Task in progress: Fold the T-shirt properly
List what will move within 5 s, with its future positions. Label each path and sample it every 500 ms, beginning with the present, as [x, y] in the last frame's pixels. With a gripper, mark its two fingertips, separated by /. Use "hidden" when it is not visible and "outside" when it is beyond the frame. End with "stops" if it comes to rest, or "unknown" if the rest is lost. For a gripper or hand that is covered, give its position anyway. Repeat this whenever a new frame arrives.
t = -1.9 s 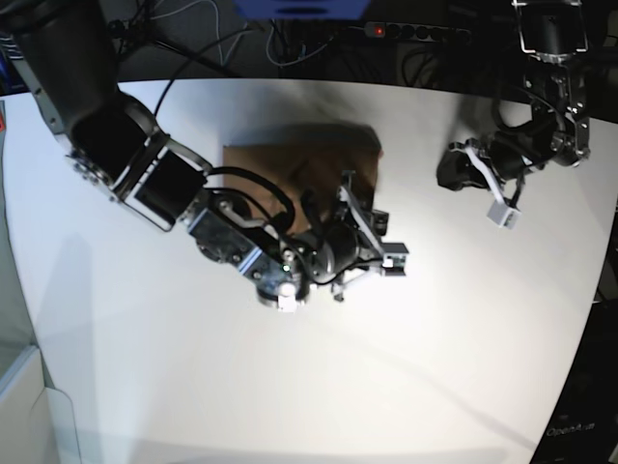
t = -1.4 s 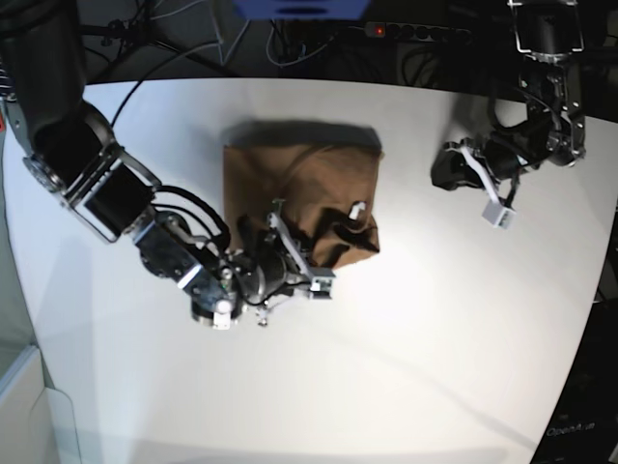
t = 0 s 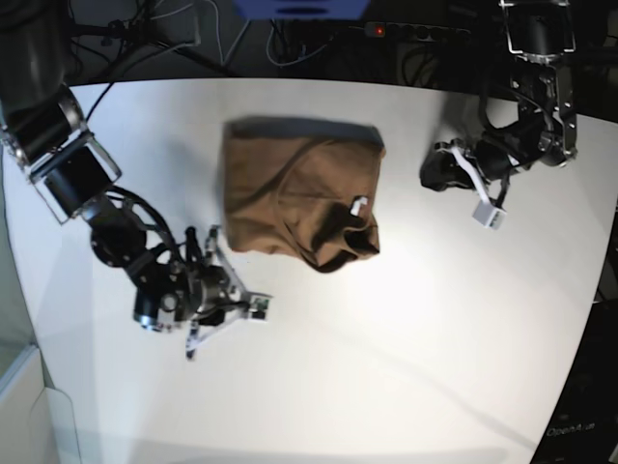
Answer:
brown T-shirt: [303, 197] [303, 197] [303, 197] [306, 209] [308, 222] [308, 225] [308, 227] [311, 230] [317, 232] stops
robot's left gripper: [429, 180]/[428, 179] [395, 145]/[394, 144] [390, 130]/[389, 129] [344, 179]/[343, 178] [374, 240]/[374, 240] [411, 226]/[410, 226] [357, 212]/[357, 212] [366, 236]/[365, 236] [360, 250]/[359, 249] [404, 240]/[403, 240] [411, 213]/[411, 212]
robot's right gripper: [237, 290]/[236, 296] [181, 278]/[179, 284] [219, 241]/[216, 247] [231, 209]/[228, 214] [277, 154]/[274, 159] [249, 164]/[246, 170] [202, 185]/[199, 190] [244, 180]/[240, 185] [274, 164]/[270, 169] [203, 202]/[199, 207] [232, 252]/[228, 257]

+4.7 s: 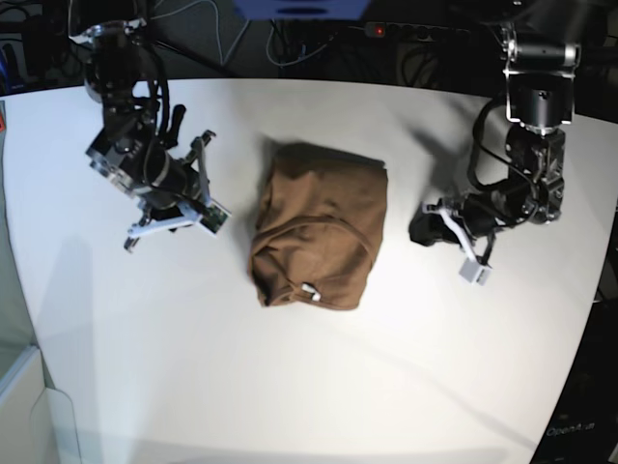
robot's left gripper: [418, 231]/[417, 231] [410, 208]/[409, 208] [409, 204]/[408, 204] [408, 201]/[408, 201] [407, 196]/[406, 196] [406, 194]/[405, 194] [454, 164]/[453, 164] [474, 122]/[473, 122] [479, 73]/[478, 72] [431, 15]/[430, 14] [416, 29]/[415, 29]
robot's right gripper: [202, 219]/[198, 224] [244, 270]/[240, 275] [272, 265]/[269, 270] [290, 270]/[287, 275] [287, 283]/[284, 288] [239, 285]/[236, 291] [158, 176]/[153, 181] [130, 104]/[124, 107] [133, 63]/[127, 65] [147, 28]/[143, 29] [196, 18]/[193, 17]

